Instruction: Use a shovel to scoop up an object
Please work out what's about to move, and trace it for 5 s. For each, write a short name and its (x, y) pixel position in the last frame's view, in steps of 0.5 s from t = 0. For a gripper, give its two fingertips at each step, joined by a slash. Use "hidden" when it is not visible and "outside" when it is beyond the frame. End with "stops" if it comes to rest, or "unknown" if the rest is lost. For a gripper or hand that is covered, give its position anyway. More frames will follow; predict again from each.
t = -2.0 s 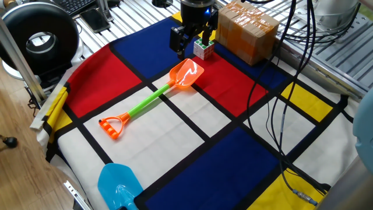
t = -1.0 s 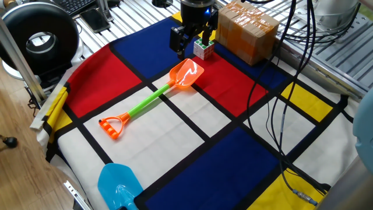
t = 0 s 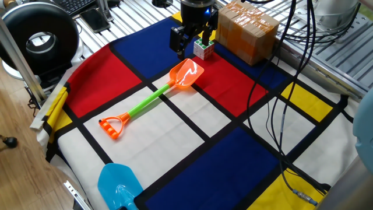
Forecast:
gripper: (181, 59)/(203, 46) (181, 59)/(203, 46) (181, 59)/(203, 46) (181, 59)/(203, 46) (184, 57)/(194, 51) (177, 53)/(187, 47) (176, 53)/(186, 46) (177, 51)/(186, 44) (177, 53)/(185, 46) (179, 55)/(187, 47) (182, 53)/(189, 45)

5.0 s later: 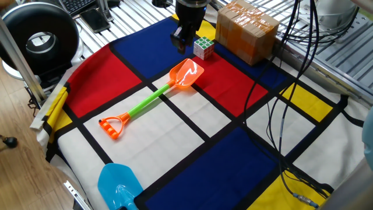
gripper: (186, 51)/(193, 43) (186, 50)/(193, 42) (183, 52)/(189, 44) (176, 58)/(182, 49) (178, 61)/(183, 53) (182, 64)/(187, 55) (170, 71)/(175, 62) (158, 79)/(163, 67) (165, 84)/(168, 74) (167, 83)/(168, 83) (168, 81)/(168, 81)

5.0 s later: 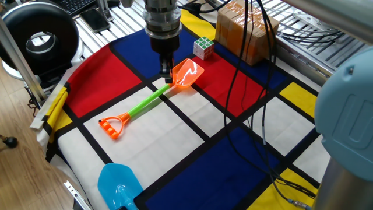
gripper: (168, 82)/(169, 82) (163, 82)/(164, 77) (160, 82)/(160, 76) (161, 82)/(162, 70) (159, 81)/(158, 67) (162, 81)/(157, 67) (162, 83)/(156, 70) (158, 89)/(149, 74) (158, 91)/(149, 77) (157, 92)/(147, 78) (156, 94)/(145, 80)

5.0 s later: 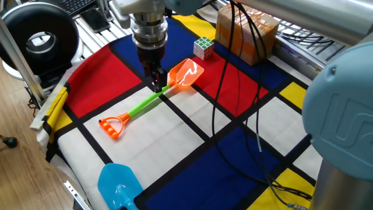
gripper: (158, 91)/(149, 77) (157, 92)/(147, 78) (156, 94)/(145, 80) (156, 95)/(145, 82) (158, 95)/(146, 82) (158, 95)/(146, 83) (154, 98)/(142, 85) (150, 101)/(138, 88) (149, 102)/(137, 89) (149, 102)/(138, 90) (155, 103)/(143, 91)

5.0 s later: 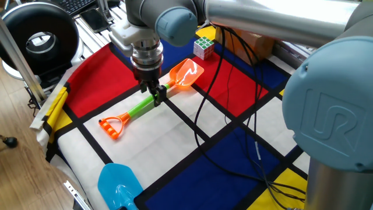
orange toy shovel with green shaft: (153, 97) (153, 97) (153, 98) (153, 98) (154, 97) (153, 95) (153, 95) (153, 95) (146, 89) stops
gripper: (157, 105)/(145, 92) (158, 106)/(147, 94) (152, 103)/(152, 103) (152, 101)/(152, 101) (146, 100)/(146, 100) (145, 99)/(144, 98) (144, 96)/(144, 96) (144, 94)/(144, 94) stops

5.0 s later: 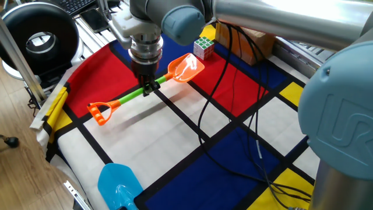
orange toy shovel with green shaft: (147, 88) (143, 86) (145, 82) (144, 82) (137, 83) (132, 84) (132, 83) (133, 82) (133, 82) (139, 79) (139, 79)
gripper: (145, 93)/(145, 93) (141, 91)/(141, 91) (143, 87)/(143, 86) (144, 86)/(144, 85) (136, 87)/(136, 87) (132, 87)/(132, 87) (134, 86)/(134, 86) (135, 86)/(135, 86) (136, 85)/(136, 85) (139, 83)/(138, 82) (139, 83)/(139, 83)

